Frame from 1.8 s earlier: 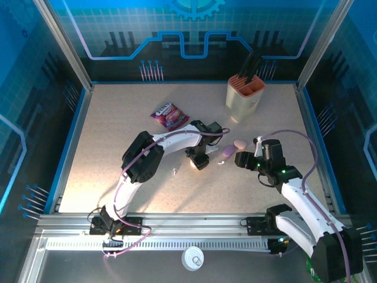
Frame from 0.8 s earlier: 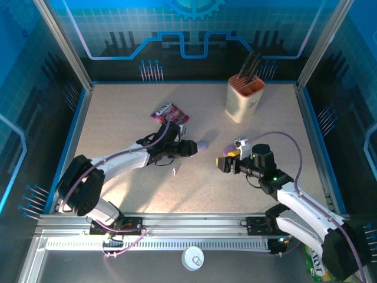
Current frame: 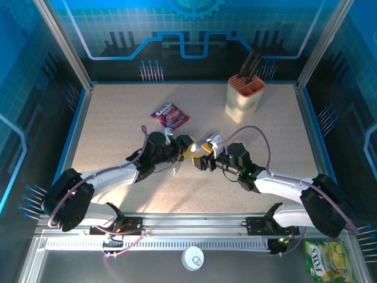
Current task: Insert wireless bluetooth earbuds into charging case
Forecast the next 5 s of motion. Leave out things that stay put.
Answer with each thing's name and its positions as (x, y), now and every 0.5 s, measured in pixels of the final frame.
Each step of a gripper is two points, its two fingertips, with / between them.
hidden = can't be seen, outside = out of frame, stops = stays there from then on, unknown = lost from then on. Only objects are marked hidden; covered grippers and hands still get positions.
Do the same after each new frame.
white earbud charging case: (191, 147) (189, 148) (195, 144) (205, 148) (204, 157) (199, 164) (196, 166) (196, 165) (196, 162) stops
robot's left gripper: (191, 148)/(194, 142) (189, 148)/(192, 142) (182, 152)/(189, 140) (173, 139)/(186, 146) (192, 159)/(194, 177) (199, 166)/(198, 180) (201, 167)/(200, 174) (200, 168)/(200, 171) (199, 166)/(199, 170) stops
robot's right gripper: (194, 150)/(204, 143) (191, 143)/(193, 141) (194, 142)/(196, 140) (209, 143)/(211, 141) (207, 154)/(208, 152) (199, 161)/(200, 158) (197, 162)/(198, 159) (196, 158)/(199, 148) (204, 143)/(211, 134) (225, 150)/(231, 151) (225, 162)/(228, 163)

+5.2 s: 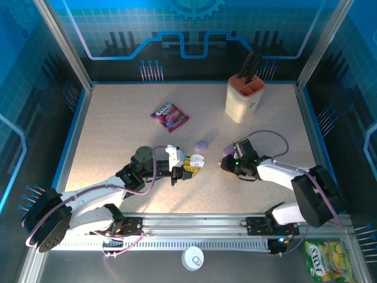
white wireless earbud: (221, 163) (221, 163) (221, 163) (221, 162) (219, 160) (215, 155) (211, 154) (204, 156) (201, 159) stops
robot's right gripper: (224, 160)/(229, 162) (223, 158)/(227, 160) (223, 154)/(227, 156) (223, 155)/(225, 156) (223, 152)/(225, 152) (219, 143)/(222, 142) (212, 145)/(214, 143) (203, 151)/(205, 149) (202, 152)/(203, 150) (199, 159)/(201, 156) (201, 156)/(209, 146)

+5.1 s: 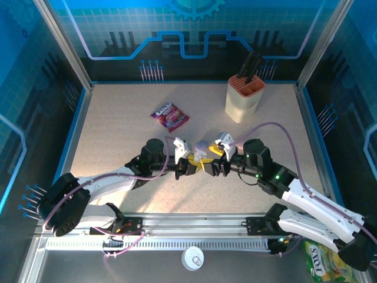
white earbud charging case: (200, 157) (199, 156) (197, 155) (192, 149) (183, 146) (181, 148) (179, 149) (178, 149) (178, 150) (179, 149) (186, 146)
white wireless earbud: (201, 162) (204, 165) (207, 169) hidden hidden hidden (223, 159) (223, 159) (223, 158) (223, 157) hidden
robot's left gripper: (201, 162)/(202, 165) (200, 162)/(201, 165) (199, 160)/(200, 163) (193, 153)/(194, 155) (186, 148)/(188, 151) (183, 151)/(185, 154) (182, 152)/(183, 155) (181, 153)/(182, 155) (180, 153)/(182, 156) (180, 153)/(182, 156) (188, 151)/(190, 154)
robot's right gripper: (202, 154)/(211, 144) (201, 153)/(211, 146) (203, 151)/(214, 144) (212, 146)/(223, 142) (220, 154)/(229, 155) (215, 154)/(223, 154) (217, 151)/(225, 150) (218, 153)/(224, 150) (219, 154)/(223, 152) (216, 149)/(220, 148) (212, 138)/(215, 138)

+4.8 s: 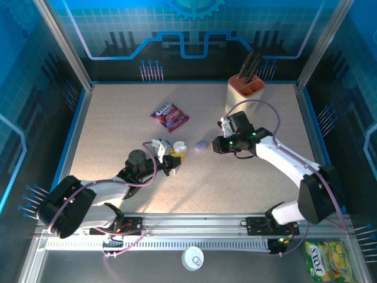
white earbud charging case: (180, 147) (195, 145) (201, 144) (202, 143) (202, 143) (202, 143) (201, 142) (201, 141) (200, 140) (171, 128) (149, 124)
white wireless earbud: hidden hidden (205, 142) (204, 142) (203, 143) hidden hidden hidden hidden (174, 129) (152, 125)
robot's left gripper: (182, 151)/(184, 153) (197, 148)/(199, 150) (203, 146)/(205, 149) (204, 146)/(206, 148) (204, 145)/(206, 147) (203, 146)/(205, 149) (204, 145)/(206, 147) (204, 143)/(206, 146) (203, 142)/(205, 145) (173, 131)/(176, 132) (152, 128)/(154, 129)
robot's right gripper: (215, 143)/(218, 142) (208, 134)/(211, 134) (206, 135)/(208, 135) (204, 133)/(206, 133) (204, 134)/(206, 135) (203, 137)/(206, 137) (204, 136)/(211, 136) (204, 134)/(214, 134) (201, 134)/(211, 133) (197, 146)/(208, 144) (173, 165)/(185, 160)

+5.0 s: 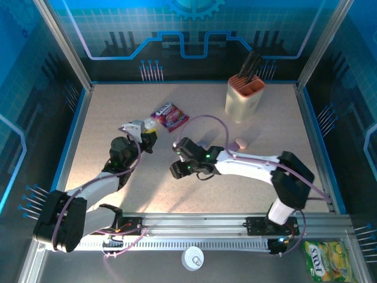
white earbud charging case: (149, 124) (148, 125) (148, 125) (149, 126) (150, 127) (150, 128) (151, 129) (160, 132) (180, 145) (191, 151) (194, 153)
white wireless earbud: (152, 125) (150, 125) (151, 126) (152, 127) (153, 128) (153, 129) (154, 130) (163, 134) (183, 147) (193, 154) hidden
white wireless earbud: hidden hidden hidden hidden hidden (204, 185) (204, 185) hidden hidden (194, 150) (192, 151)
robot's left gripper: (152, 128)/(155, 129) (150, 129)/(153, 129) (151, 129)/(154, 130) (152, 129)/(155, 130) (153, 130)/(156, 131) (153, 131)/(156, 133) (154, 132)/(157, 133) (161, 137)/(164, 138) (182, 147)/(183, 150) (195, 157)/(196, 160) (196, 158)/(196, 161)
robot's right gripper: (174, 165)/(185, 160) (169, 168)/(176, 166) (172, 167)/(175, 166) (195, 174)/(197, 173) (199, 178)/(206, 176) (197, 176)/(203, 173) (200, 178)/(204, 176) (200, 173)/(204, 172) (206, 148)/(209, 147) (201, 141)/(203, 139) (194, 144)/(196, 142)

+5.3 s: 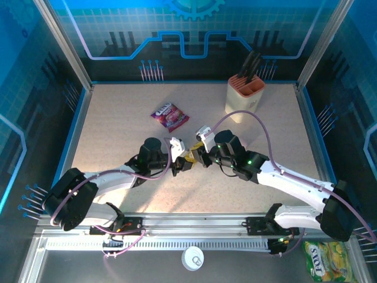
white earbud charging case: (194, 153) (194, 153) (195, 152) (195, 152) (196, 152) (196, 153) (196, 154) (198, 159) (200, 162) (208, 165) (216, 169)
robot's left gripper: (196, 157)/(197, 160) (196, 157)/(197, 160) (197, 156)/(198, 159) (197, 156)/(198, 159) (197, 156)/(198, 159) (197, 155)/(198, 158) (197, 154)/(198, 158) (200, 162)/(200, 165) (201, 164)/(201, 168) (198, 155)/(199, 172) (190, 155)/(195, 177)
robot's right gripper: (193, 144)/(195, 142) (193, 145)/(196, 143) (192, 147)/(194, 145) (191, 150)/(198, 144) (200, 138)/(207, 134) (194, 137)/(200, 135) (196, 144)/(201, 142) (202, 154)/(208, 145) (200, 158)/(203, 151) (204, 155)/(205, 153) (220, 159)/(222, 160)

